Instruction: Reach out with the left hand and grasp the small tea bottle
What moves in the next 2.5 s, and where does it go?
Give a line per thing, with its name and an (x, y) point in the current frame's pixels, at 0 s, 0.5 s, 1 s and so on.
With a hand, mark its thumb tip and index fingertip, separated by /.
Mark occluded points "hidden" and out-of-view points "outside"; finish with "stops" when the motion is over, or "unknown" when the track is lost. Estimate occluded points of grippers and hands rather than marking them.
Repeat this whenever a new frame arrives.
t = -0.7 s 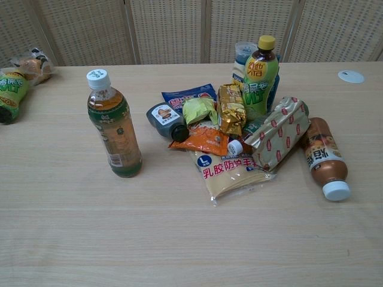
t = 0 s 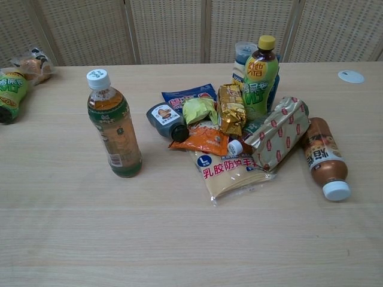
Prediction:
amber tea bottle with green label and white cap: (114, 127) (114, 127) (114, 127) (115, 128) (110, 116) (83, 60)
left robot hand: outside outside (95, 143)/(89, 78) (133, 143)/(120, 89) (143, 127)/(121, 94) (124, 72)/(96, 38)

